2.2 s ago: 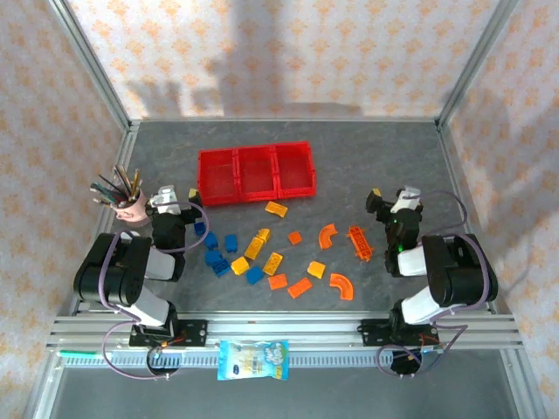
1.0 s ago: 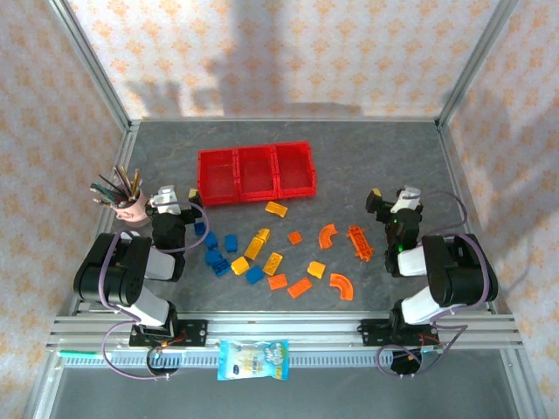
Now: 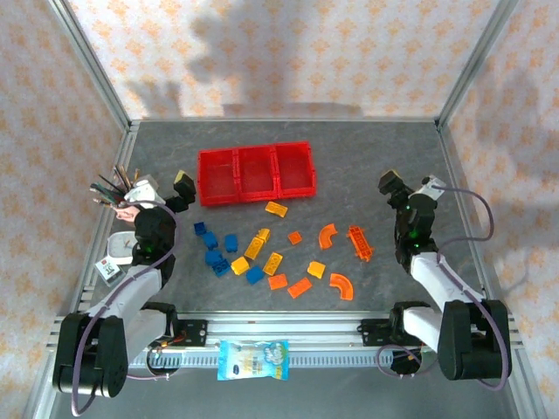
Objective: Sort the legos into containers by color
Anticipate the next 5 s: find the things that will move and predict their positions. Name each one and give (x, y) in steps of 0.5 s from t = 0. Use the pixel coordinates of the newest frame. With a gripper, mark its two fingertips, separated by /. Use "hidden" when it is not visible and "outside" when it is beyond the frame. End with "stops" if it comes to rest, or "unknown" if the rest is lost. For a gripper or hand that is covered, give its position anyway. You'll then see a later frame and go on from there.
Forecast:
small rounded yellow brick: (263, 235) (263, 235) (263, 235) (263, 235) (263, 235) (263, 235) (263, 235) (258, 223) (224, 179) (212, 188) hidden
left gripper: (181, 171)/(142, 181) (190, 180)/(161, 191) (238, 202)/(211, 205) (258, 220)/(239, 218) (271, 234)/(256, 227) (272, 238)/(257, 231) (269, 237)/(258, 232) (265, 225)/(252, 221) (231, 178)/(218, 177) (231, 166)/(212, 166) (243, 191)/(224, 188)
right gripper: (390, 170)/(428, 180) (366, 185)/(405, 182) (322, 209)/(358, 193) (305, 228)/(337, 210) (295, 238)/(325, 220) (296, 237)/(326, 219) (296, 237)/(326, 219) (291, 225)/(321, 209) (278, 210)/(308, 197) (272, 207)/(302, 195) (276, 215)/(307, 201)

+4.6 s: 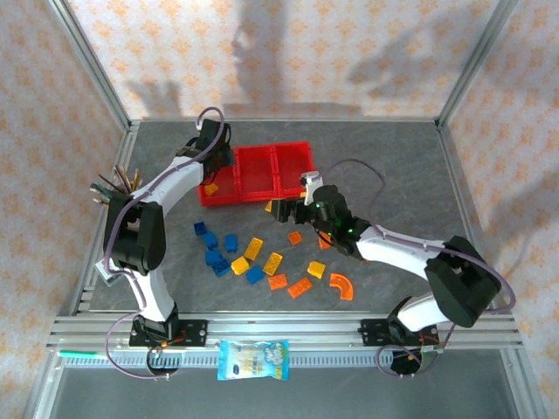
long yellow brick: (253, 249) (253, 249) (253, 249) (253, 249) (253, 249) (253, 242) hidden hidden hidden hidden (221, 172)
left gripper: (231, 165)/(211, 165) (246, 197)/(227, 194) (258, 230)/(239, 225) (262, 249)/(243, 244) (261, 253)/(245, 247) (259, 246)/(247, 242) (243, 202)/(230, 199) (234, 176)/(221, 173) (238, 172)/(221, 168) (247, 178)/(229, 173) (270, 208)/(254, 198)
right gripper: (273, 206)/(303, 194) (277, 217)/(308, 203) (285, 234)/(315, 217) (290, 242)/(319, 225) (290, 242)/(320, 225) (289, 238)/(319, 221) (279, 218)/(310, 203) (273, 210)/(305, 196) (278, 207)/(310, 193) (287, 209)/(320, 195) (303, 223)/(335, 207)

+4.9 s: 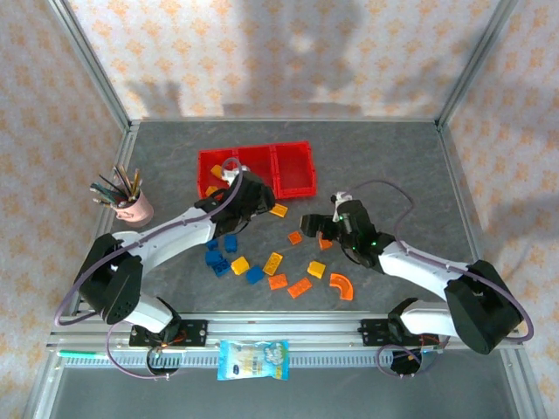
left gripper: (268, 207)/(252, 197) (277, 211)/(262, 200) (285, 216)/(271, 202) (290, 219)/(277, 203) (286, 219)/(276, 203) (281, 218)/(275, 201) (279, 218)/(274, 202) (280, 220)/(277, 206) (278, 225)/(275, 212) (259, 215)/(254, 203) (240, 191)/(232, 180)
right gripper: (302, 223)/(334, 207) (307, 224)/(338, 209) (312, 226)/(343, 211) (315, 227)/(346, 212) (315, 227)/(346, 212) (315, 227)/(346, 212) (315, 227)/(346, 212) (315, 227)/(346, 212) (313, 226)/(344, 210) (301, 224)/(333, 207) (293, 219)/(326, 203)

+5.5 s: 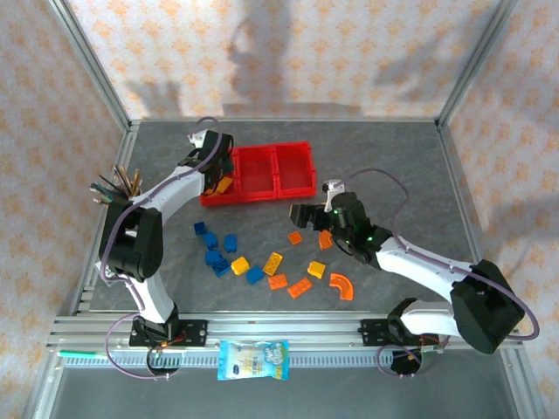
long yellow brick: (273, 264) (273, 264) (273, 264) (273, 264) (273, 264) (267, 247) (258, 223) hidden hidden hidden (223, 171)
left gripper: (230, 173)/(218, 163) (255, 206)/(238, 197) (285, 247)/(266, 240) (283, 257)/(266, 251) (282, 266)/(266, 261) (274, 250)/(261, 245) (250, 205)/(237, 200) (230, 169)/(214, 165) (238, 169)/(219, 166) (266, 198)/(248, 194) (303, 241)/(286, 234)
right gripper: (291, 212)/(324, 197) (301, 222)/(333, 207) (313, 234)/(345, 218) (314, 237)/(347, 221) (316, 241)/(349, 223) (311, 235)/(344, 218) (298, 219)/(332, 203) (290, 209)/(324, 193) (293, 208)/(327, 192) (307, 214)/(341, 199) (325, 225)/(359, 212)

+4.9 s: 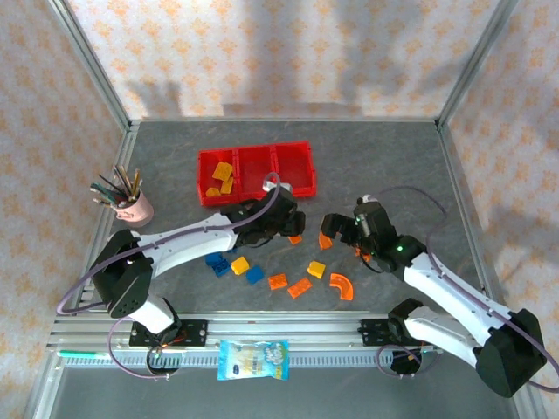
square yellow brick: (316, 269) (316, 269) hidden hidden hidden hidden hidden hidden (211, 182) stops
left gripper: (299, 233)/(281, 227) (319, 271)/(304, 260) (324, 279)/(310, 264) (320, 278)/(310, 265) (300, 255)/(290, 245) (257, 203)/(246, 196) (237, 173)/(222, 169) (234, 173)/(217, 169) (244, 213)/(225, 207) (249, 250)/(231, 242) (249, 270)/(231, 260)
right gripper: (322, 223)/(356, 209) (335, 234)/(368, 223) (340, 235)/(372, 225) (340, 234)/(372, 224) (328, 230)/(362, 217) (303, 220)/(338, 203) (292, 213)/(326, 195) (291, 213)/(324, 195) (286, 229)/(318, 208) (283, 244)/(313, 220) (284, 253)/(312, 227)

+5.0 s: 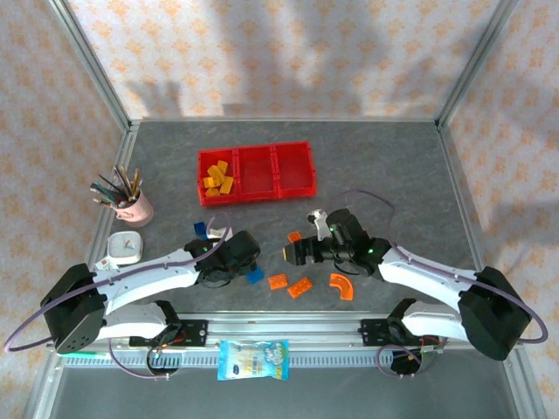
left gripper: (249, 270)/(231, 260) (249, 271)/(232, 260) (246, 269)/(234, 261) (239, 232)/(227, 225) (230, 182)/(218, 176) (231, 170)/(213, 163) (237, 183)/(218, 177) (260, 227)/(241, 222) (270, 264)/(251, 258) (269, 279)/(249, 270) (266, 283)/(247, 272)
right gripper: (284, 253)/(312, 227) (284, 253)/(312, 227) (284, 253)/(312, 227) (281, 239)/(310, 215) (276, 223)/(307, 202) (276, 218)/(307, 199) (277, 220)/(308, 200) (287, 235)/(318, 214) (297, 253)/(328, 232) stops

